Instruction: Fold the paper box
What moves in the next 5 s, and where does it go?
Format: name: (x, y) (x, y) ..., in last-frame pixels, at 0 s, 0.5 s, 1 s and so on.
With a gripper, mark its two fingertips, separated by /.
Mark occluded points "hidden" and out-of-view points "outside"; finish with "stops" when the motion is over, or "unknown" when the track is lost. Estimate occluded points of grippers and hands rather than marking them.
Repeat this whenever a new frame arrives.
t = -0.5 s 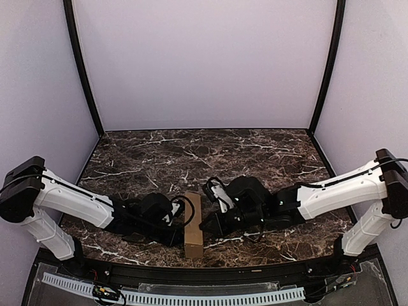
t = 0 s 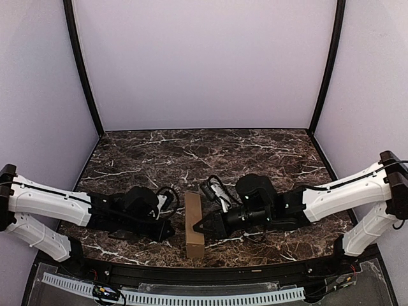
brown cardboard box: (194, 224) (194, 220) (193, 216) (192, 215) (192, 214) (192, 213) (192, 213) stops
robot's left gripper: (174, 232)/(174, 232) (171, 203)/(171, 203) (181, 189)/(181, 189) (191, 172)/(191, 172) (197, 175)/(197, 175) (197, 185)/(197, 185) (195, 187)/(195, 187) (194, 189)/(194, 189) (195, 189)/(195, 189) (189, 174)/(189, 173) (160, 169)/(160, 169)
robot's right gripper: (194, 229)/(194, 229) (184, 240)/(184, 240) (189, 250)/(189, 250) (191, 238)/(191, 238) (196, 229)/(196, 229) (193, 224)/(193, 224) (186, 223)/(186, 223) (184, 232)/(184, 232) (183, 221)/(183, 221) (190, 204)/(190, 204) (181, 176)/(182, 176)

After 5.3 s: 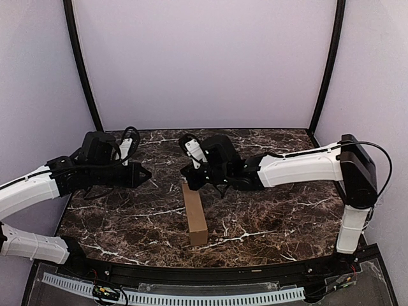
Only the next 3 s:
robot's left gripper: (151, 175)/(151, 175) (146, 178)/(146, 178) (145, 180)/(146, 180) (130, 167)/(146, 169) (113, 149)/(136, 153) (104, 140)/(129, 145) (101, 134)/(125, 139)
robot's right gripper: (182, 172)/(182, 172) (181, 182)/(181, 182) (185, 179)/(185, 178) (191, 152)/(203, 146) (221, 161)/(248, 149) (266, 157)/(295, 153) (290, 151)/(317, 153)

